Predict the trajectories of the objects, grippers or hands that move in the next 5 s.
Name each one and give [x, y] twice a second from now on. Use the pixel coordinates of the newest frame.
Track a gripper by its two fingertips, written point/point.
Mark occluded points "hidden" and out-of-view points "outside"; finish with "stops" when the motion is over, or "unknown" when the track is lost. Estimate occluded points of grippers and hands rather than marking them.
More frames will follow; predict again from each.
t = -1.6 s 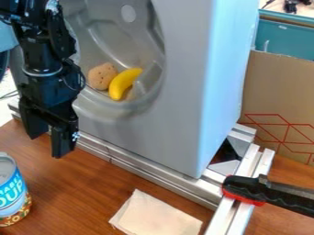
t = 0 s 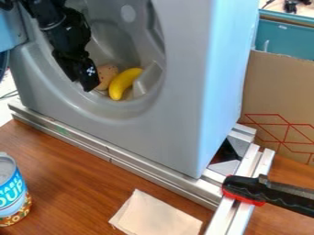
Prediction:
tan toy potato: [103, 76] [104, 76] [104, 76] hidden hidden [66, 185] [68, 217] [67, 226] [55, 227] [52, 225] [45, 221]
black robot gripper: [75, 79]/[90, 90] [83, 81]/[96, 89] [81, 89]/[92, 96] [61, 107]/[73, 112] [48, 137]/[61, 141] [44, 184]/[59, 188] [44, 228]/[61, 233] [41, 233]/[58, 233] [27, 233]/[48, 233] [23, 232]/[52, 233] [31, 219]/[62, 233]

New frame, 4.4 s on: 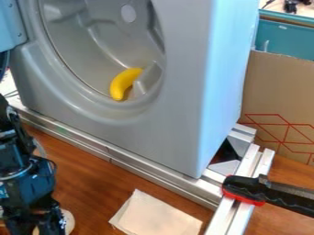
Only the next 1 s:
tan toy potato: [53, 225] [47, 222] [45, 221]
black robot gripper: [22, 233]/[51, 233] [30, 222]/[60, 233] [43, 186]/[73, 203]

